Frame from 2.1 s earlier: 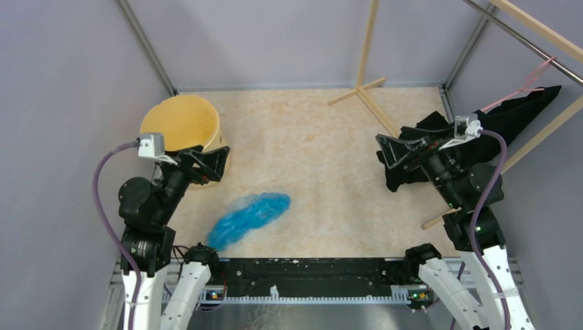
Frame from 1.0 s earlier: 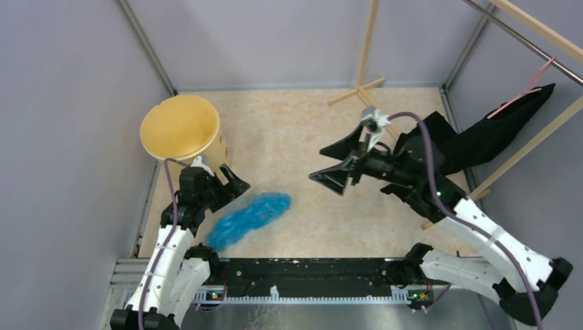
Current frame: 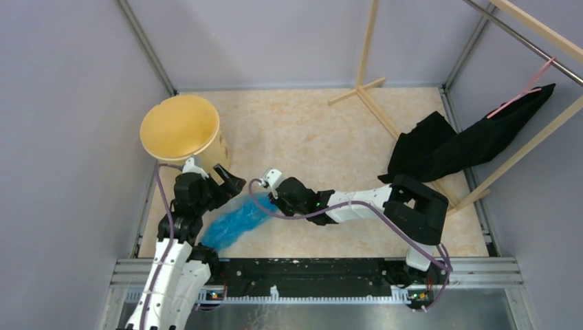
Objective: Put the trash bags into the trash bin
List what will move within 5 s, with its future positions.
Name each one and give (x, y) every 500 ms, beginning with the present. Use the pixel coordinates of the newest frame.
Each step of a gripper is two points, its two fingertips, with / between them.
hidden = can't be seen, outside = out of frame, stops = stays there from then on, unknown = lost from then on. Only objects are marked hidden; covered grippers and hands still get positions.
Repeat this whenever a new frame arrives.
blue plastic trash bag: (240, 221) (257, 210) (285, 185) (302, 147) (305, 161) (304, 162) (305, 167) (305, 172) stops
robot's left gripper: (226, 193)/(244, 181) (241, 194)/(258, 185) (249, 190)/(264, 186) (241, 182)/(258, 179) (263, 194)/(274, 190) (284, 182)/(295, 195) (287, 176)/(305, 188) (285, 175)/(287, 175) (279, 175)/(298, 184) (284, 181)/(301, 186) (285, 174)/(285, 174)
robot's right gripper: (277, 204)/(279, 202) (298, 186)/(298, 186) (311, 155)/(311, 155) (310, 155)/(310, 155) (327, 167)/(328, 166) (316, 153)/(316, 153) (311, 153)/(311, 153) (314, 150)/(314, 150) (311, 156)/(311, 156) (310, 154)/(310, 154) (313, 157)/(313, 157)

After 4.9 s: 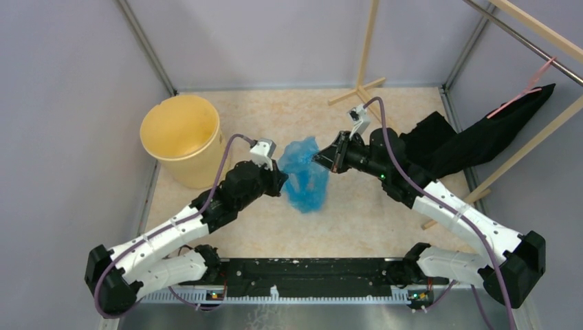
blue plastic trash bag: (304, 175) (284, 176) (277, 201) (269, 198) (268, 198) (272, 194) (281, 115) (289, 161) (287, 122) (295, 167) (304, 118)
robot's left gripper: (287, 175)/(287, 175) (270, 171)/(270, 171) (273, 170)/(273, 170) (261, 169)/(261, 169) (261, 173)/(261, 173) (253, 172)/(253, 172) (232, 120)/(232, 120) (250, 184)/(250, 184) (235, 132)/(235, 132) (257, 177)/(257, 177) (253, 166)/(253, 166)
robot's right gripper: (312, 156)/(312, 156) (316, 165)/(317, 165) (322, 161)/(330, 160) (300, 206)/(316, 201) (287, 192)/(298, 190) (295, 190)/(295, 190) (327, 111)/(327, 111) (325, 191)/(325, 191) (349, 117)/(350, 117) (320, 174)/(320, 174) (321, 151)/(321, 151)

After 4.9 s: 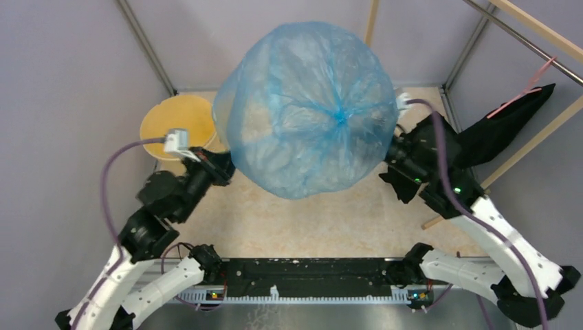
blue plastic trash bag: (307, 110) (284, 165) (276, 150) (286, 174) (288, 189) (281, 187) (287, 176) (298, 169) (301, 175) (294, 174) (290, 174)
robot's left gripper: (242, 151)/(242, 151) (249, 185)/(249, 185) (246, 172)/(246, 172) (257, 198)/(257, 198) (239, 172)/(239, 172) (248, 161)/(248, 161) (249, 154)/(249, 154) (254, 152)/(254, 152) (249, 145)/(249, 145) (257, 134)/(257, 134) (266, 140)/(266, 140)
robot's right gripper: (334, 133)/(334, 133) (324, 206)/(324, 206) (315, 167)/(315, 167) (326, 219)/(326, 219) (325, 198)/(325, 198) (333, 161)/(340, 158) (328, 146)/(355, 137) (344, 131)/(372, 130) (311, 151)/(340, 143) (336, 177)/(366, 173) (313, 174)/(335, 172)

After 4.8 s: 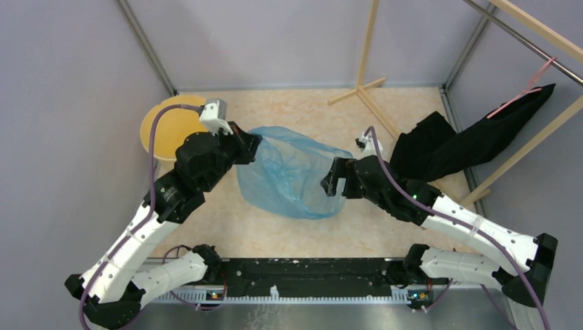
blue plastic trash bag: (292, 174) (286, 172) (285, 173) (299, 168) (333, 166) (355, 170) (360, 173) (354, 167) (347, 157) (353, 148) (326, 120)
yellow trash bin: (185, 140) (185, 140) (185, 140) (185, 140) (185, 140) (184, 142) (197, 145) (232, 150) (259, 156) (270, 158) (271, 158)
robot's left gripper: (260, 136)/(260, 136) (283, 149)/(283, 149) (294, 151)/(294, 151) (258, 151)/(283, 153) (198, 132)/(228, 128) (208, 127)/(224, 126) (224, 128)/(225, 128) (275, 149)/(275, 149) (294, 164)/(294, 164) (285, 157)/(302, 173) (232, 137)/(259, 148)
robot's right gripper: (323, 182)/(348, 182) (293, 167)/(313, 156) (286, 170)/(305, 158) (319, 153)/(319, 153) (360, 153)/(360, 153) (359, 160)/(359, 160) (353, 161)/(353, 161) (350, 148)/(350, 148) (350, 137)/(350, 137) (371, 128)/(371, 128) (318, 81)/(318, 81)

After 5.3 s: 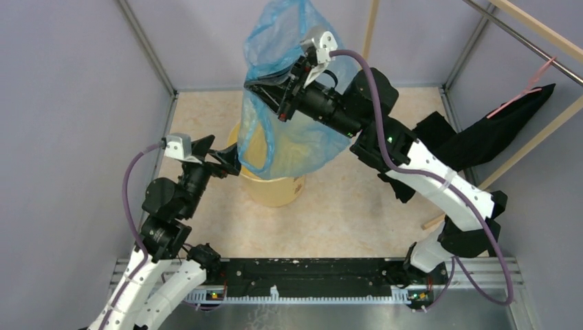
blue plastic trash bag: (293, 96) (268, 112) (265, 133) (278, 130) (278, 131) (287, 135) (304, 138) (304, 143) (307, 148) (303, 153) (303, 157)
yellow trash bin: (271, 158) (271, 158) (271, 158) (270, 158) (268, 158) (276, 160) (289, 164) stops
robot's left gripper: (215, 135)/(242, 139) (193, 134)/(221, 134) (201, 132)/(228, 132) (246, 135)/(267, 137) (258, 144)/(278, 148) (278, 152)/(292, 154) (308, 161)/(324, 162) (287, 151)/(308, 154) (262, 124)/(287, 132) (266, 83)/(278, 77) (313, 97)/(316, 96)
robot's right gripper: (246, 81)/(246, 81) (292, 94)/(292, 94) (316, 129)/(316, 129) (311, 119)/(311, 119) (299, 107)/(299, 107) (301, 111)/(301, 111) (326, 103)/(326, 103) (317, 122)/(317, 122) (319, 146)/(319, 146) (309, 163)/(309, 163) (306, 168)/(306, 168)

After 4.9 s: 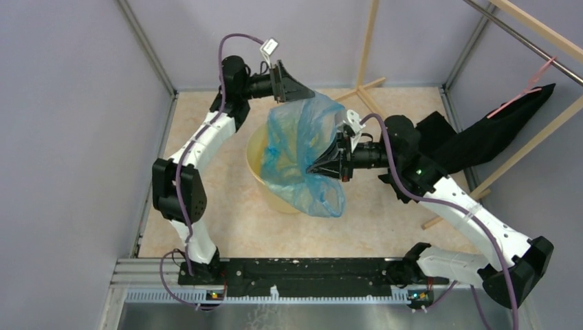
blue plastic trash bag: (303, 156) (302, 163) (297, 159) (295, 157) (294, 150) stops
robot's left gripper: (310, 93)/(313, 91) (291, 124)/(296, 134) (282, 135)/(291, 140) (263, 128)/(282, 136) (247, 123)/(267, 128) (276, 160)/(283, 168) (296, 165)/(304, 169) (283, 161)/(301, 163) (260, 140)/(279, 149) (285, 143)/(299, 147) (292, 143)/(300, 145)
robot's right gripper: (306, 169)/(306, 168) (313, 144)/(313, 144) (306, 120)/(307, 120) (296, 134)/(296, 134) (300, 128)/(300, 128) (293, 110)/(293, 110) (294, 116)/(294, 116) (295, 119)/(295, 119) (291, 124)/(291, 124) stops

